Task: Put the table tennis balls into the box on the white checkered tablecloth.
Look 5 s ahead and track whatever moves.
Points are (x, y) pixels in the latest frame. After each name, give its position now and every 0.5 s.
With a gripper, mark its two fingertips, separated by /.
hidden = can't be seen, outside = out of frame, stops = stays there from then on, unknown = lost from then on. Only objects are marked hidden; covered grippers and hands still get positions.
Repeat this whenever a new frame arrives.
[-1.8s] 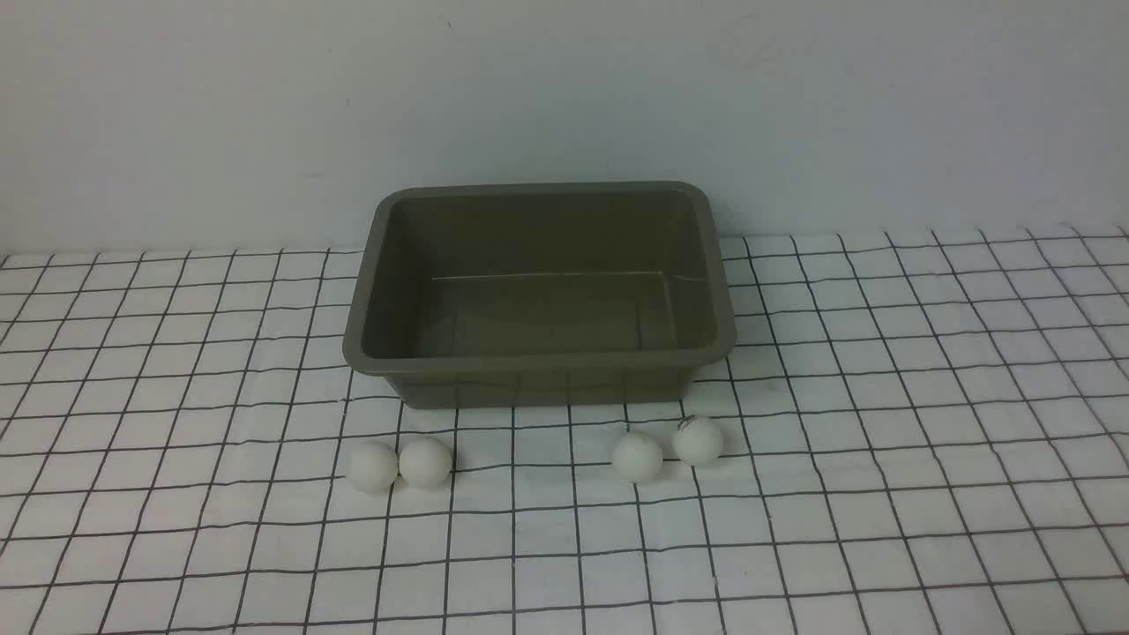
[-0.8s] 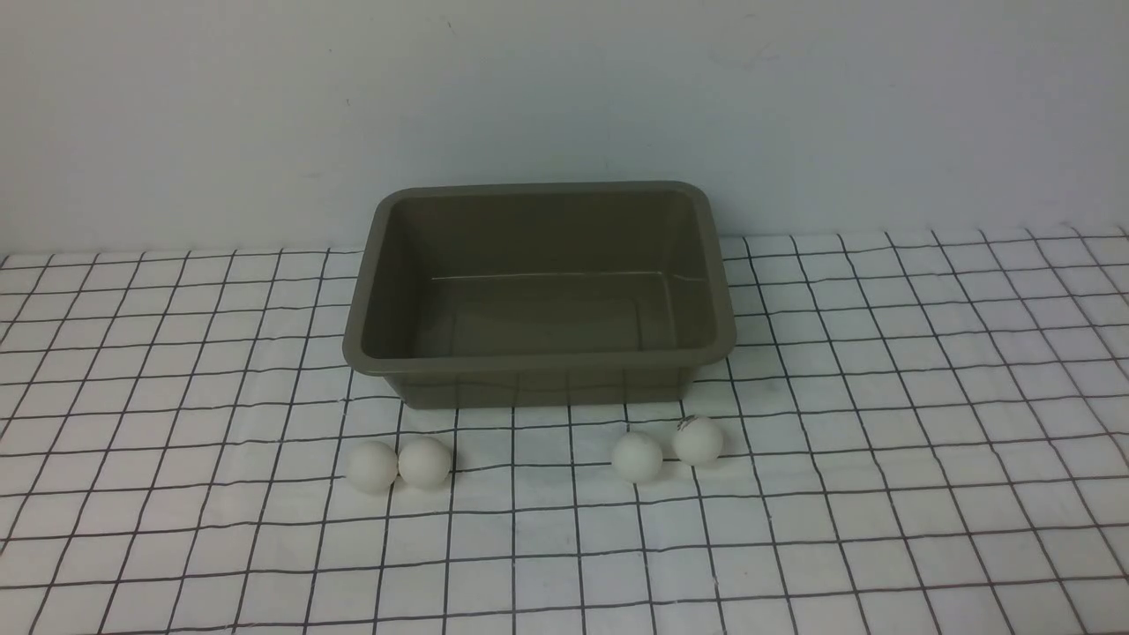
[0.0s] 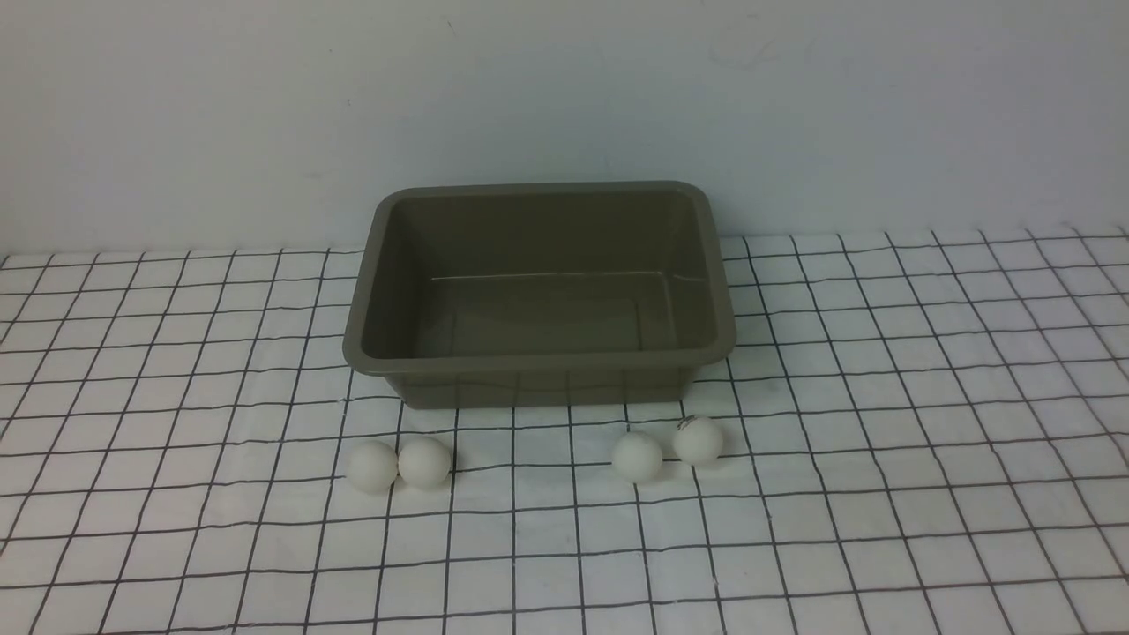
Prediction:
robot's left gripper: outside outside outside outside/(77, 563) outside/(20, 527) (45, 558)/(134, 568) (38, 483)/(147, 528) (70, 437)/(168, 478) (69, 414)/(169, 453) stops
robot's right gripper: outside outside outside outside outside outside (1002, 563)/(1041, 524) (901, 477)/(932, 454) (753, 393)/(781, 373) (705, 438)/(745, 415) (675, 444)/(716, 426)

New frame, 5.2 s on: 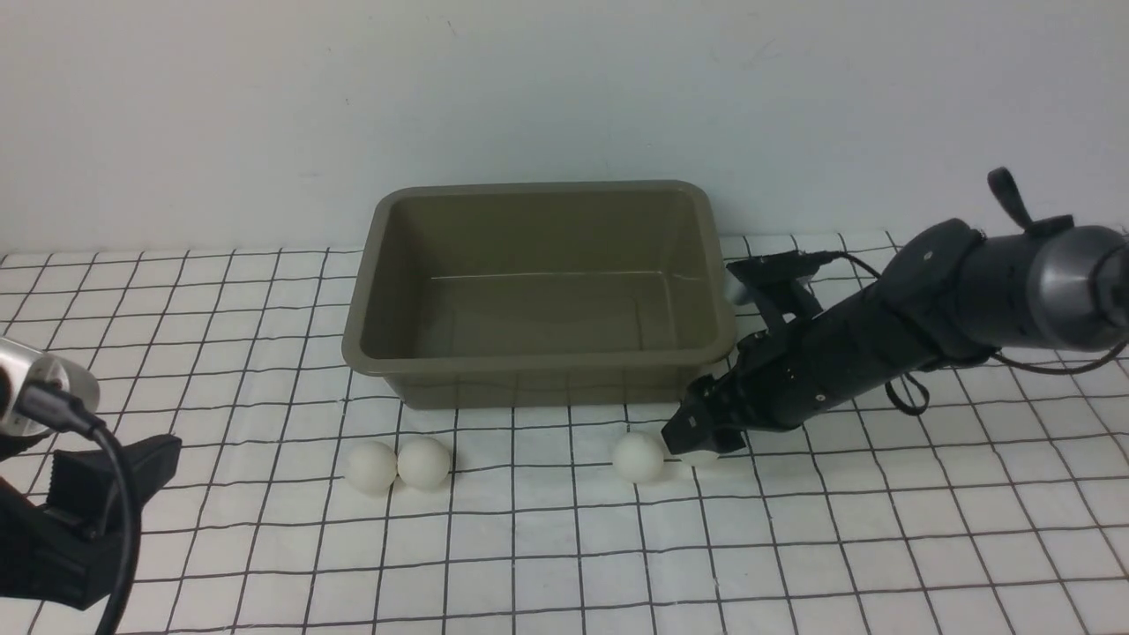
white table tennis ball: (699, 441) hidden (661, 284) (658, 314) (654, 329) (653, 293) (653, 274) stops
white table tennis ball: (637, 457) (637, 457) (637, 457) (637, 457) (637, 457) (637, 457) hidden hidden hidden (647, 438) (673, 391)
robot's right gripper: (669, 441)/(710, 425) (701, 432)/(730, 418) (710, 320)/(740, 306) (632, 308)/(668, 282) (769, 227)/(817, 186) (718, 458)/(767, 417) (614, 497)/(661, 456) (606, 472)/(653, 435) (618, 458)/(665, 423) (626, 472)/(660, 447) (679, 461)/(711, 425)

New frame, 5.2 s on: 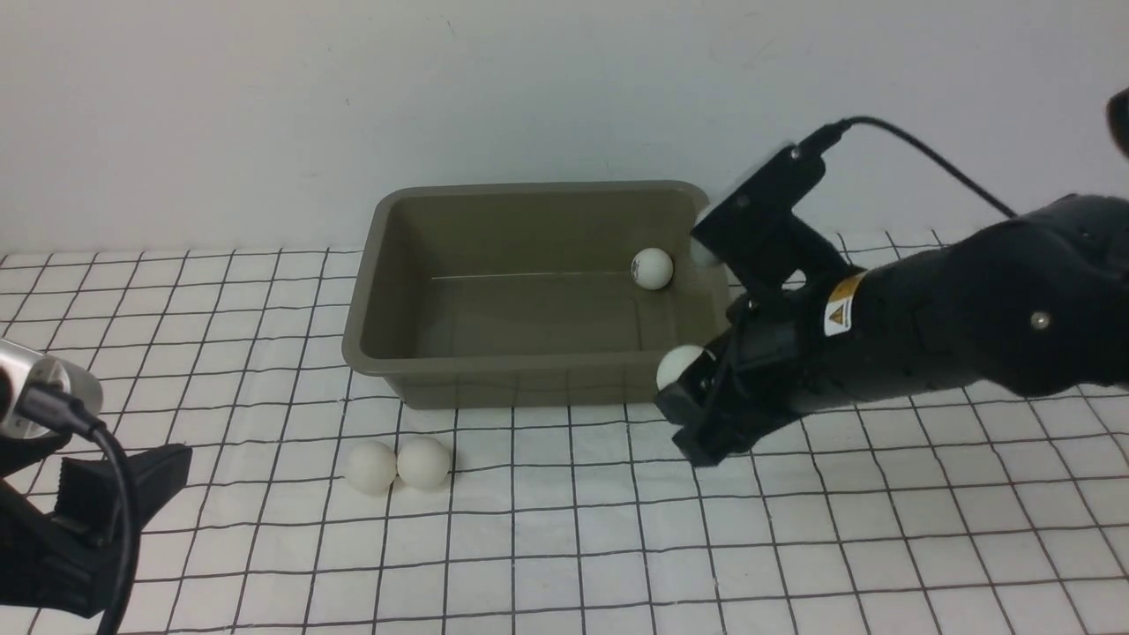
white table tennis ball: (683, 372) hidden hidden hidden (555, 367) (563, 365) (574, 364) stops
white table tennis ball: (423, 462) (423, 462) (423, 462) (423, 462) (423, 462) (423, 462) (423, 462) (423, 462) (429, 460) (437, 455) (445, 452)
robot's left gripper: (81, 422)/(179, 461) (82, 423)/(180, 461) (84, 423)/(181, 461) (132, 419)/(221, 459) (261, 433)/(324, 468) (254, 397)/(306, 433) (294, 415)/(339, 450) (351, 427)/(395, 459) (346, 421)/(390, 454) (356, 440)/(385, 461) (404, 384)/(430, 410)
robot's right gripper: (668, 396)/(703, 360) (587, 285)/(621, 259) (603, 246)/(653, 208) (925, 18)/outside (962, 85)/(1040, 34) (947, 100)/(1023, 50) stops

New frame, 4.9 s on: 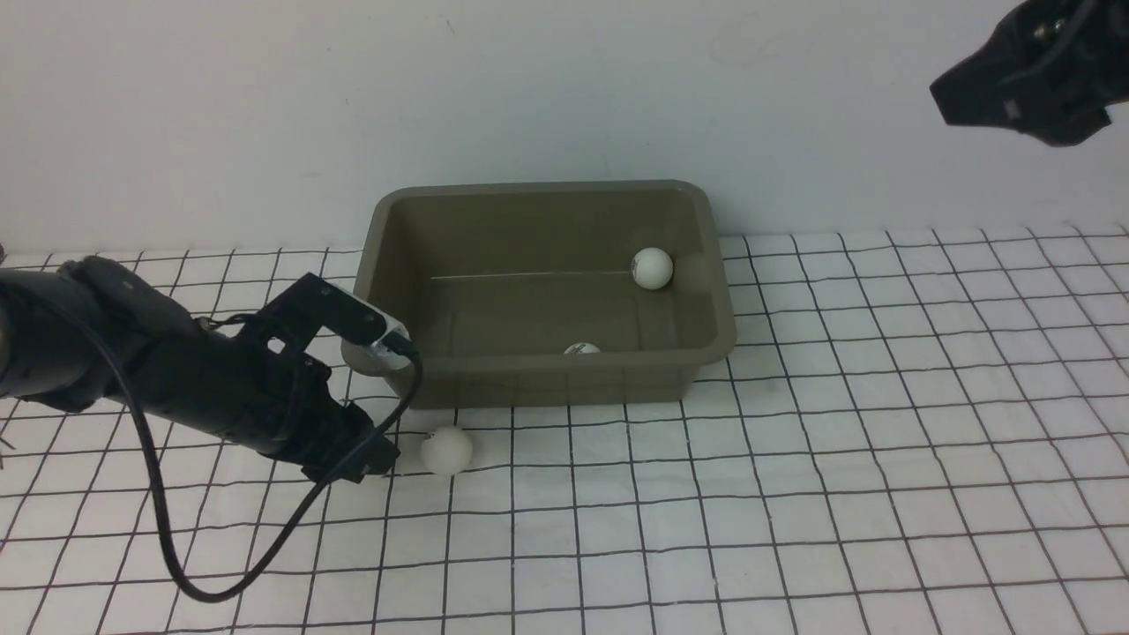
white table tennis ball: hidden (429, 313) (448, 271) (482, 326) (512, 321) (542, 330) (555, 339) stops
white table tennis ball: (446, 452) (443, 453) (443, 453) (443, 453) (443, 453) (443, 453) (443, 453) hidden hidden (466, 442) (496, 368)
robot's left gripper: (375, 425)/(402, 448) (437, 242)/(464, 268) (418, 183)/(462, 216) (375, 263)/(418, 295) (328, 452)/(371, 465) (427, 418)/(474, 439) (424, 438)/(469, 459) (419, 438)/(464, 458) (419, 456)/(464, 476) (438, 447)/(473, 464) (468, 320)/(504, 341)
robot's right gripper: (947, 101)/(1022, 49) (945, 102)/(1020, 52) (920, 107)/(993, 59) (916, 99)/(987, 50) (915, 95)/(986, 43) (913, 82)/(985, 31) (914, 84)/(985, 29) (914, 84)/(984, 30) (908, 84)/(978, 30) stops

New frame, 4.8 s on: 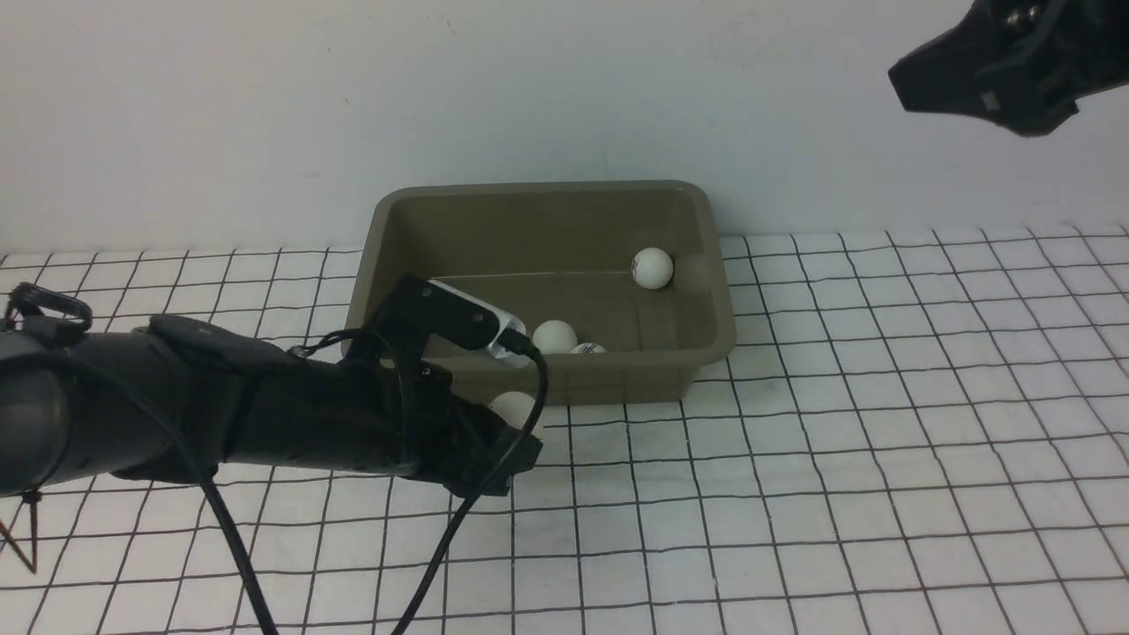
white table tennis ball: (513, 418) (460, 268) (464, 328) (432, 309) (434, 327) (436, 344) (437, 352) (439, 349) (443, 330) (443, 326) (441, 337)
robot's left gripper: (511, 409)/(544, 429) (445, 245)/(477, 276) (407, 174)/(466, 221) (350, 50)/(428, 99) (350, 51)/(429, 98) (353, 51)/(432, 98) (356, 51)/(435, 98) (364, 52)/(442, 99) (376, 52)/(453, 100) (405, 56)/(480, 104) (530, 71)/(594, 131)
robot's right gripper: (904, 85)/(973, 30) (904, 72)/(975, 17) outside outside outside (1107, 493)/outside (1120, 573)/outside outside outside (1124, 633)/outside outside

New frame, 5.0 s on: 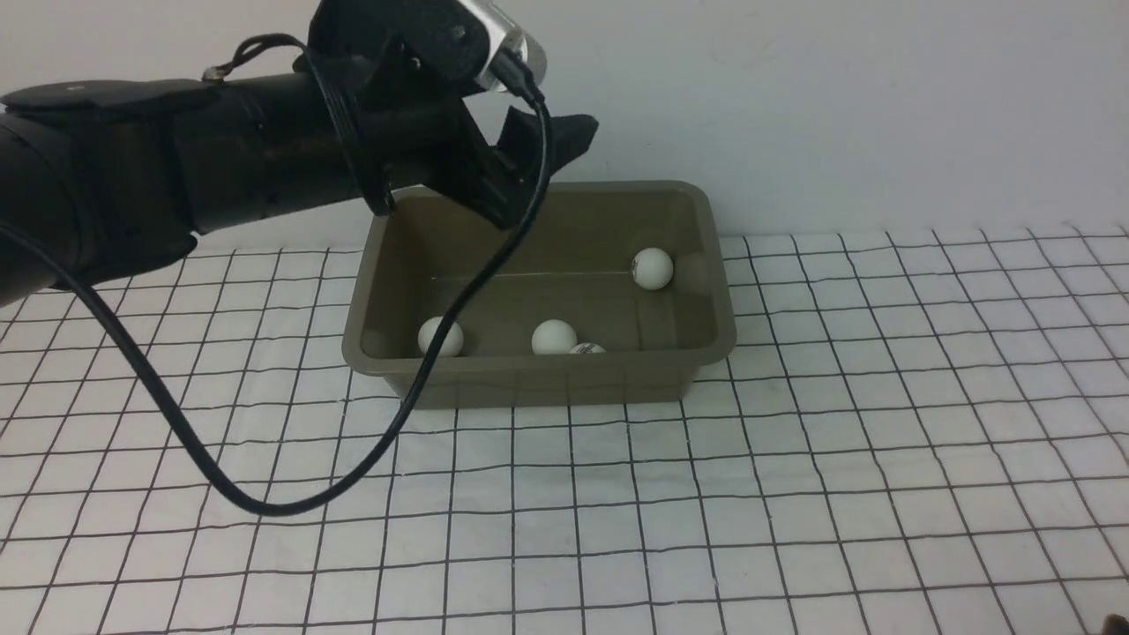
robot's left gripper: (530, 71)/(594, 131) (583, 91)/(640, 156) (394, 62)/(470, 122) outside/(55, 349) outside/(1, 616) outside outside stops

